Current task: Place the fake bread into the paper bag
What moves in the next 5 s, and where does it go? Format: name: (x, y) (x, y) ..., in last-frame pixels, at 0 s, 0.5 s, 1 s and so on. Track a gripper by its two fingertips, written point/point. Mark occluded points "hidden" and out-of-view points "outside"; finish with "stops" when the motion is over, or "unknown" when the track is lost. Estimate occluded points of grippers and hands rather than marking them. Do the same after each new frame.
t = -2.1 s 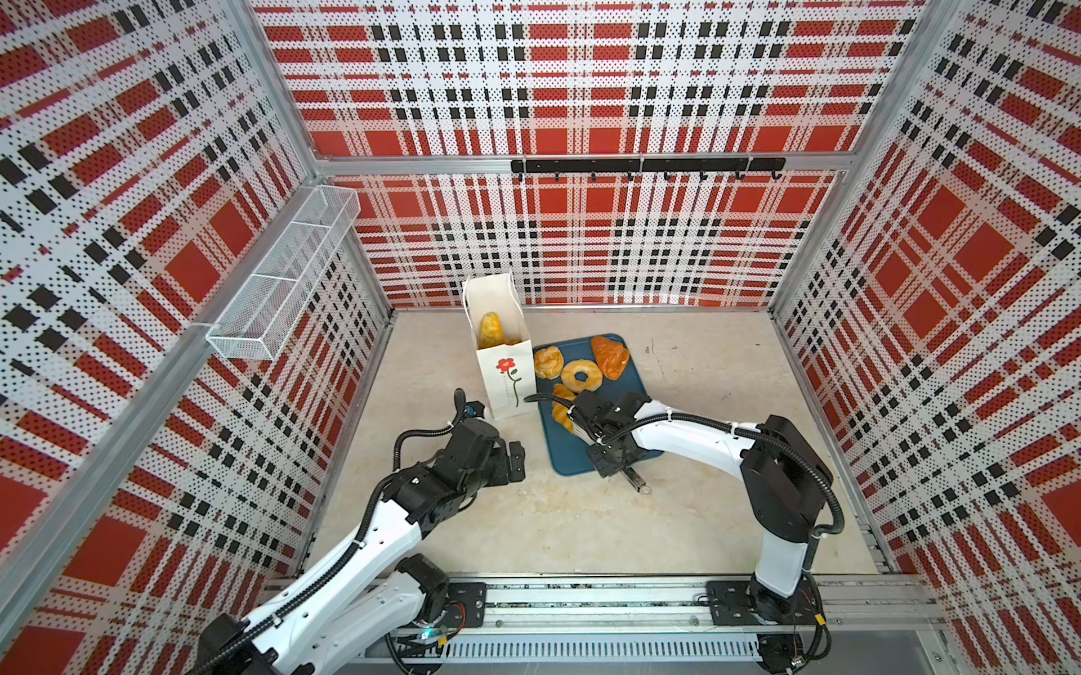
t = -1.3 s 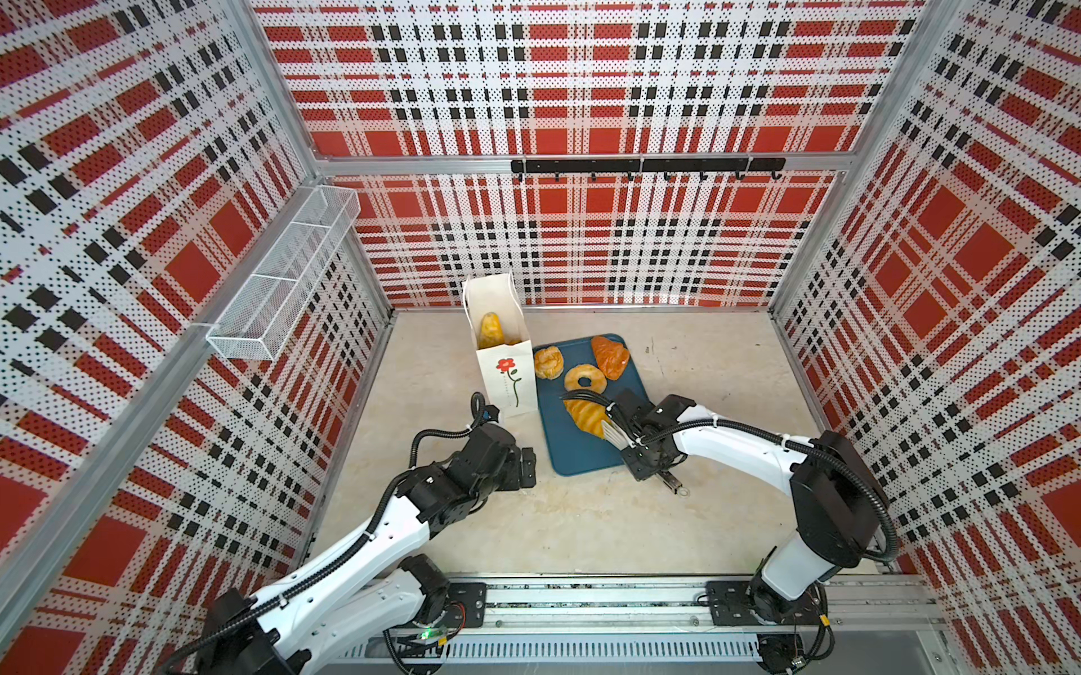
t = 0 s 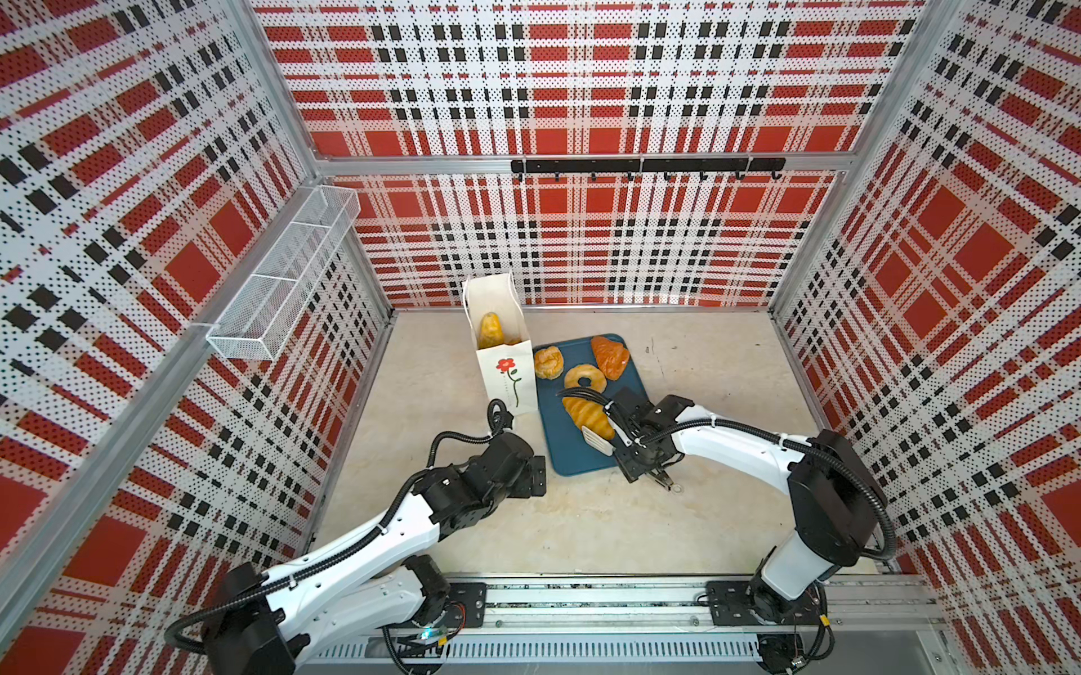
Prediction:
long twisted bread: (588, 415) (588, 415) (586, 414) (584, 413) (586, 413) (588, 415) (586, 413) (580, 408) (575, 401) (564, 391) (550, 380)
white-tipped tongs: (628, 451) (623, 447) (617, 443) (616, 440) (619, 441) (623, 443) (624, 443) (621, 439) (616, 434) (608, 427) (598, 420)
robot's left gripper: (500, 466)/(543, 467) (502, 468)/(546, 470) (505, 466)/(548, 468) (506, 463)/(550, 465) (505, 460)/(549, 462) (498, 454)/(543, 455) (498, 452)/(542, 453) (496, 443)/(542, 445) (483, 434)/(530, 435) (477, 425)/(524, 428) (474, 416)/(521, 420)
robot's right gripper: (626, 470)/(649, 456) (620, 466)/(642, 452) (616, 461)/(639, 446) (615, 457)/(635, 443) (619, 455)/(633, 445) (623, 457)/(637, 448) (622, 459)/(637, 450) (617, 456)/(631, 447) (610, 450)/(625, 442) (603, 450)/(617, 441) (591, 439)/(605, 430)

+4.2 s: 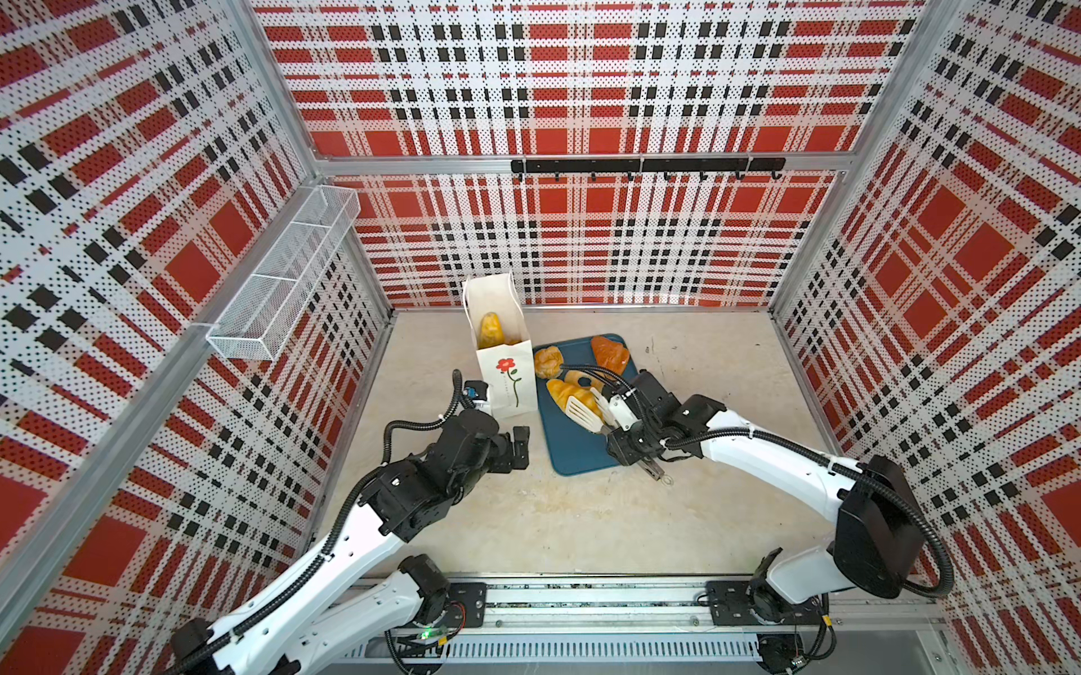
long twisted bread: (573, 398) (559, 387) (544, 376) (528, 358) (512, 333) (502, 314) (497, 302) (495, 296) (495, 296) (496, 322) (495, 339)
white-tipped tongs: (615, 432) (604, 424) (594, 417) (582, 403) (566, 382) (551, 364) (540, 351) (533, 344) (531, 343) (533, 344) (547, 345)
robot's left gripper: (480, 430)/(527, 431) (475, 420)/(522, 423) (472, 413)/(519, 417) (465, 409)/(512, 412) (454, 403)/(501, 403) (448, 402)/(493, 399) (445, 404)/(489, 400) (446, 408)/(490, 404) stops
robot's right gripper: (608, 450)/(622, 442) (598, 446)/(612, 437) (586, 437)/(600, 427) (570, 422)/(584, 412) (552, 398)/(566, 389) (535, 379)/(549, 371) (526, 366)/(541, 359) (521, 360)/(537, 354) (520, 357)/(539, 351) (522, 361)/(545, 353) (527, 359)/(550, 350)

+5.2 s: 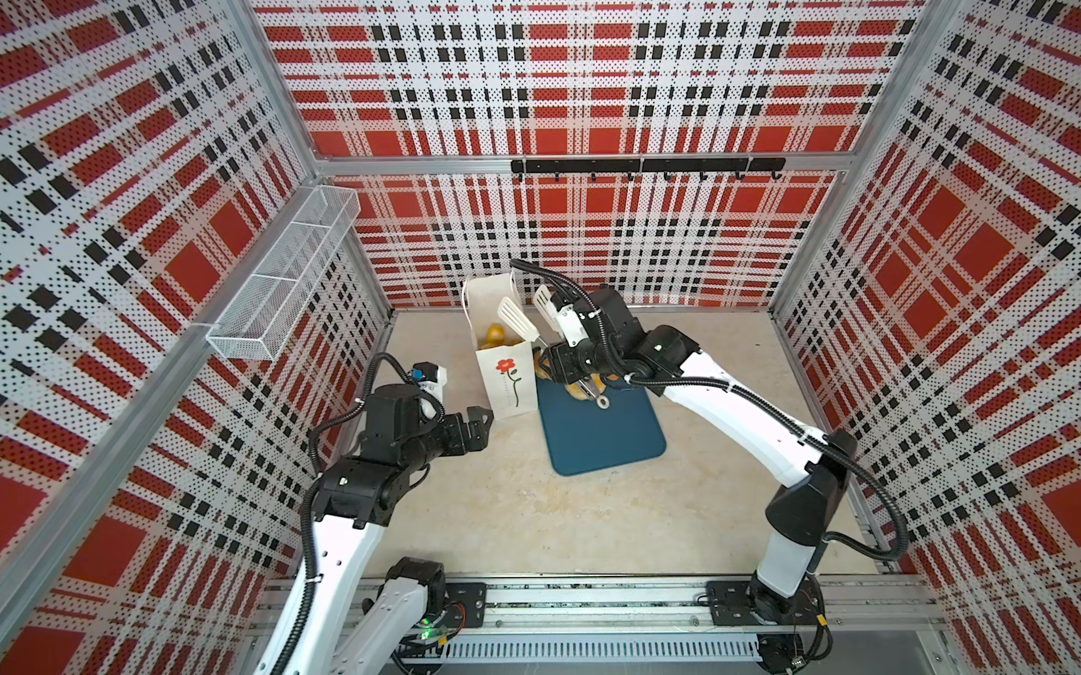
ring-shaped bread: (584, 381) (584, 381) (584, 381) (584, 381) (584, 381) (582, 382) (577, 384) (576, 386) (575, 386) (571, 394) (574, 402)
white-tipped tongs: (556, 346) (606, 368) (636, 386) (633, 398) (627, 398) (620, 404) (616, 413) (616, 404) (614, 402) (615, 417) (619, 414)
robot's left gripper: (449, 419)/(493, 416) (467, 424)/(512, 425) (483, 426)/(529, 428) (490, 439)/(535, 441) (498, 445)/(542, 448) stops
robot's right gripper: (542, 361)/(565, 350) (599, 383)/(622, 375) (628, 407)/(649, 399) (629, 420)/(647, 415) (618, 411)/(634, 406) (609, 421)/(625, 416) (609, 431)/(624, 424) (612, 415)/(628, 408) (609, 413)/(623, 407) (616, 431)/(628, 424) (617, 429)/(632, 420)

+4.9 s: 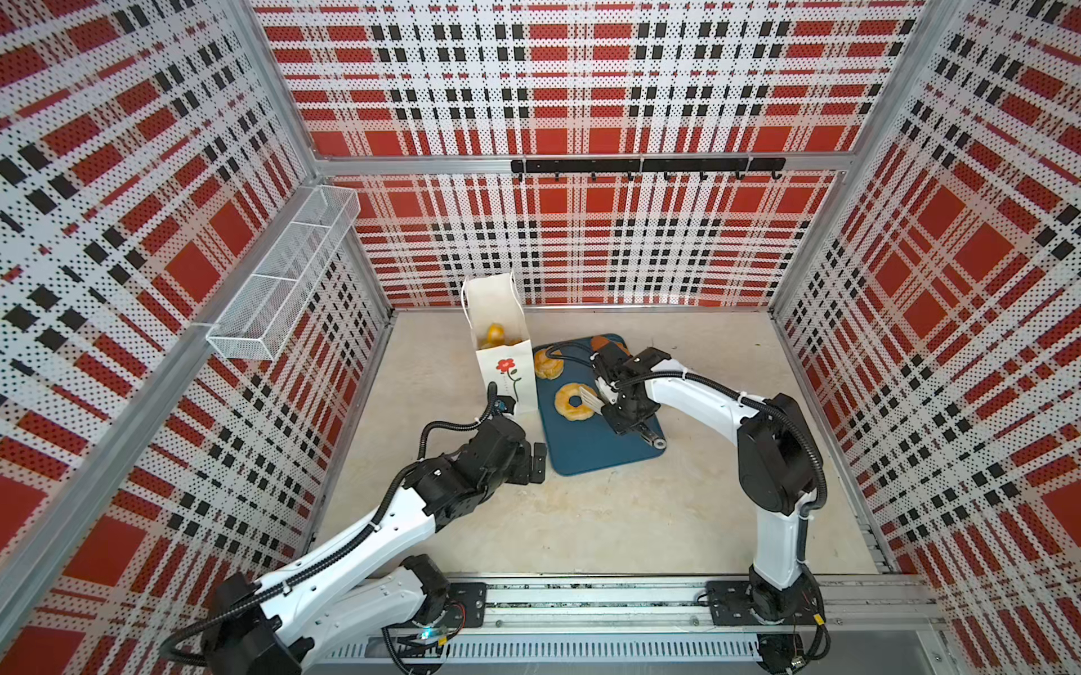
ring-shaped bread: (574, 402) (574, 402) (574, 402) (574, 402) (576, 401) (579, 400) (581, 398) (581, 390) (576, 389) (572, 383) (568, 377)
white-tipped tongs: (620, 415) (615, 407) (615, 407) (616, 407) (619, 408) (622, 409) (623, 408) (623, 403) (621, 403) (618, 398) (615, 394)
robot's left gripper: (502, 448)/(545, 452) (502, 449)/(545, 453) (502, 449)/(545, 453) (506, 451)/(549, 456) (506, 450)/(549, 455) (505, 449)/(548, 454) (503, 446)/(546, 451) (504, 440)/(548, 446) (498, 432)/(542, 439) (485, 425)/(529, 429) (479, 420)/(524, 424)
robot's right gripper: (618, 429)/(632, 421) (610, 422)/(626, 413) (611, 423)/(626, 414) (613, 422)/(624, 414) (617, 421)/(624, 416) (621, 425)/(629, 420) (621, 423)/(629, 418) (620, 418)/(628, 413) (616, 417)/(625, 412) (616, 414)/(624, 410) (610, 409)/(619, 404)

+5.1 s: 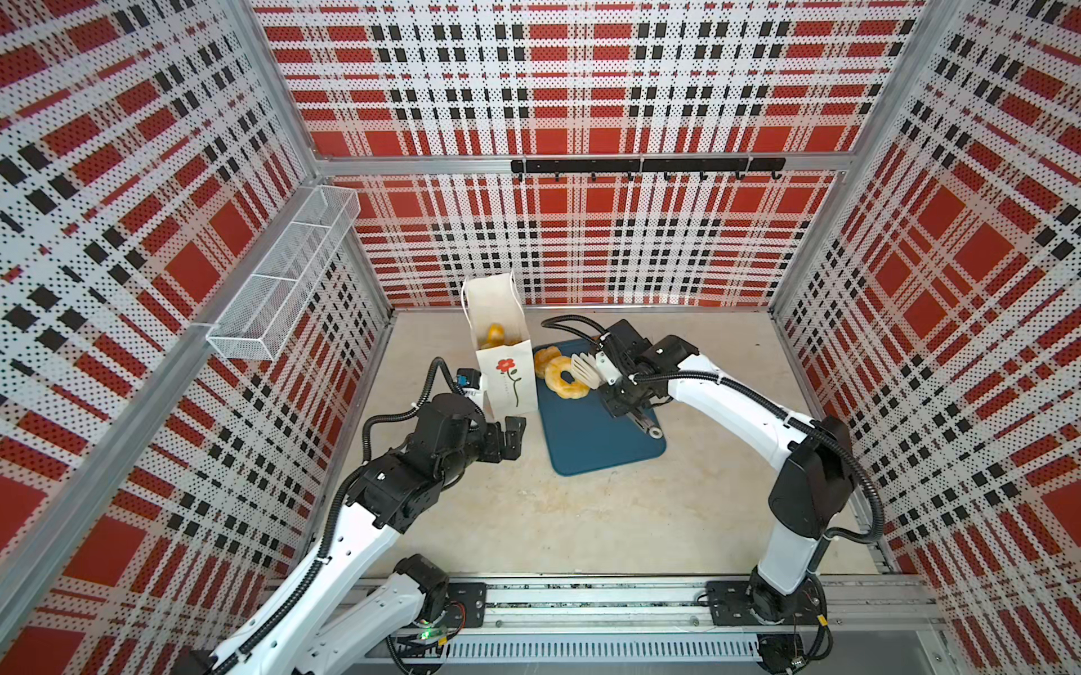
ring-shaped bread: (568, 376) (547, 350) (522, 317) (504, 314) (502, 312) (495, 342) stops
white-tipped tongs: (615, 393) (600, 372) (581, 344) (560, 339) (554, 336) (557, 333) (563, 342) (578, 357) (609, 377) (635, 386) (641, 390)
robot's left gripper: (479, 419)/(523, 422) (466, 412)/(510, 413) (450, 407)/(494, 403) (450, 408)/(493, 404) (452, 415)/(495, 411) (453, 418)/(495, 414) (452, 422)/(494, 417) (458, 430)/(500, 427) (473, 432)/(516, 432) (488, 440)/(531, 442) (493, 443)/(537, 447)
robot's right gripper: (608, 407)/(616, 402) (593, 381)/(602, 375) (570, 357)/(580, 351) (549, 352)/(559, 346) (545, 346)/(556, 340) (542, 344)/(559, 334) (546, 352)/(563, 341) (569, 366)/(588, 354) (604, 388)/(623, 377) (632, 402)/(653, 393) (638, 405)/(659, 397)

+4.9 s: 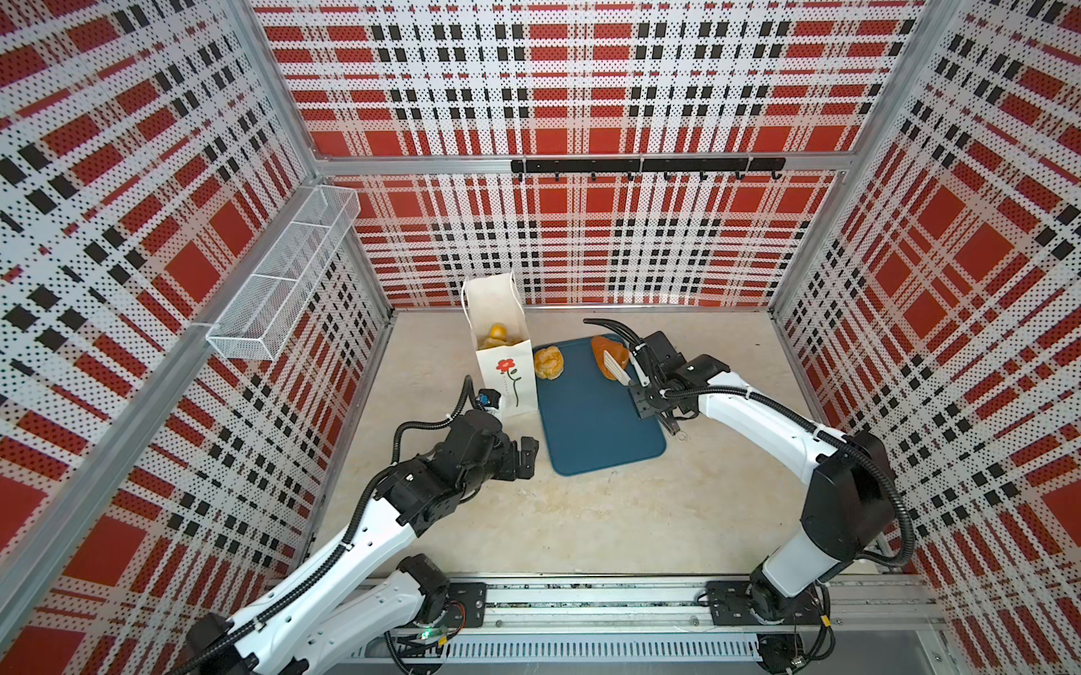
dark orange pastry: (610, 356) (610, 358) (610, 358) (609, 359) (602, 375) (600, 383) stops
white-tipped tongs: (642, 390) (635, 393) (631, 392) (629, 397) (638, 415) (643, 422) (636, 418) stops
robot's right gripper: (638, 402)/(659, 394) (634, 408)/(653, 399) (630, 403)/(648, 395) (631, 407)/(642, 400) (639, 428)/(648, 420) (646, 436)/(658, 426) (630, 438)/(648, 428) stops

